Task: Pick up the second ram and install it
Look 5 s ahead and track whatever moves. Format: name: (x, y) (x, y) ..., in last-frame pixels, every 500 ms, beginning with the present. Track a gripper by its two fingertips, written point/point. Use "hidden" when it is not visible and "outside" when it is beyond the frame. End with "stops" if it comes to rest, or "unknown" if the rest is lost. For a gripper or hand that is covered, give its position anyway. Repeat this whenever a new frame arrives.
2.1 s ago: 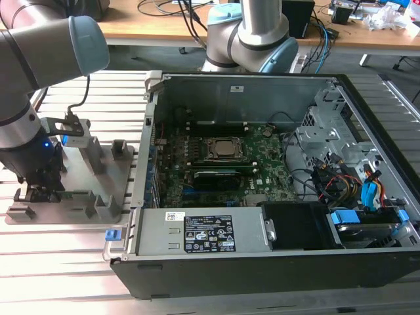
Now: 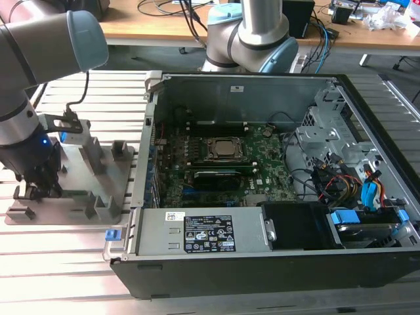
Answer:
green RAM stick: (53, 194) (51, 191) (48, 189) (46, 186) (44, 183) (41, 179) (38, 175) (34, 170) (30, 165) (26, 159) (22, 153)
gripper: (58, 201)/(57, 203) (56, 199)/(56, 200) (55, 196)/(54, 198) (52, 193)/(52, 195) (50, 190)/(49, 192) (48, 187)/(47, 189) (44, 183)/(44, 184) (42, 180)/(41, 181) (39, 175)/(38, 176) (35, 170)/(34, 172) (31, 165)/(31, 167)

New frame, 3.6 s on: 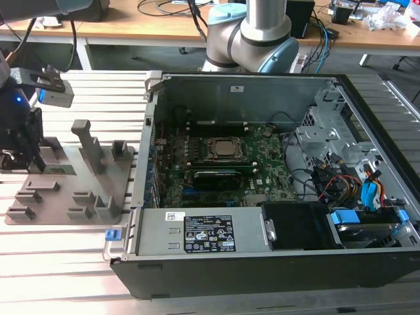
green RAM stick: (33, 169) (29, 164) (25, 158) (21, 152) (16, 145) (11, 139) (6, 131) (1, 121) (4, 119) (10, 120) (20, 120)
gripper: (41, 179)/(41, 180) (38, 174)/(37, 175) (34, 168)/(33, 170) (30, 164)/(30, 165) (25, 156)/(24, 158) (21, 151)/(20, 153) (13, 140)/(12, 141) (8, 133)/(7, 135) (13, 133)/(12, 135) (22, 133)/(21, 135) (31, 133)/(30, 135)

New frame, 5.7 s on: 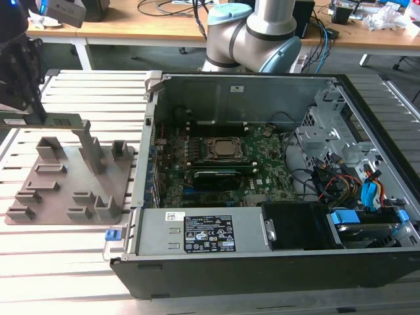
green RAM stick: (33, 120) (44, 121) (52, 121) (59, 121) (68, 122) (77, 123) (88, 123) (98, 124) (109, 125) (118, 126) (126, 126)
gripper: (44, 133)/(43, 135) (53, 134)/(52, 135) (60, 134)/(60, 136) (69, 134)/(68, 136) (76, 134)/(76, 136) (85, 135)/(84, 136) (93, 135)/(93, 137) (104, 136)/(104, 137) (112, 136)/(112, 138) (124, 137)/(124, 138) (132, 137)/(132, 139)

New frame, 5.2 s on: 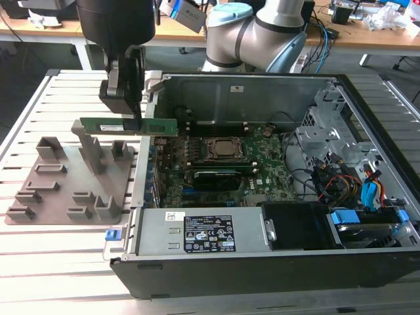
green RAM stick: (129, 127) (138, 127) (146, 128) (156, 129) (164, 129) (171, 129) (177, 129) (177, 123) (178, 118) (186, 115) (206, 116)
gripper: (134, 137)/(134, 139) (142, 138)/(142, 139) (150, 138)/(150, 140) (158, 139)/(158, 140) (167, 139)/(166, 141) (173, 139)/(173, 141) (179, 139)/(179, 141) (179, 133)/(179, 135) (179, 123)/(179, 125) (188, 124)/(188, 125) (214, 119)/(214, 120)

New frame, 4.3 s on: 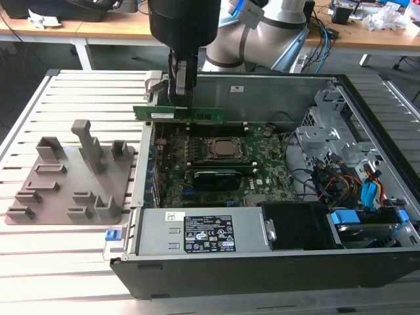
green RAM stick: (178, 114) (198, 116) (218, 117) (238, 118) (248, 121) (253, 122) (253, 122) (253, 123) (253, 124) (252, 131) (251, 137)
gripper: (182, 124)/(182, 126) (208, 120)/(208, 121) (228, 120)/(228, 122) (240, 125)/(240, 127) (250, 128)/(251, 129) (254, 128)/(254, 130) (254, 128)/(254, 130) (254, 128)/(254, 130) (253, 131)/(254, 133) (252, 138)/(252, 140) (251, 143)/(251, 145)

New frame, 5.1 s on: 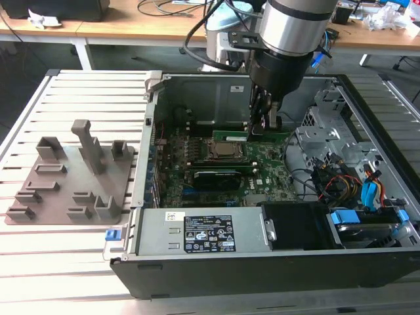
green RAM stick: (251, 138) (248, 135) (247, 134) (246, 135) (245, 138) (243, 142) (237, 146) (233, 148) (231, 150) (229, 153) (227, 158)
gripper: (251, 144)/(251, 145) (249, 142)/(249, 143) (248, 138)/(248, 139) (247, 140)/(247, 142) (247, 143)/(247, 145) (244, 147)/(244, 149) (240, 152)/(240, 153) (234, 152)/(235, 154) (233, 154)/(233, 155) (231, 158)/(231, 159) (229, 162)/(229, 163)

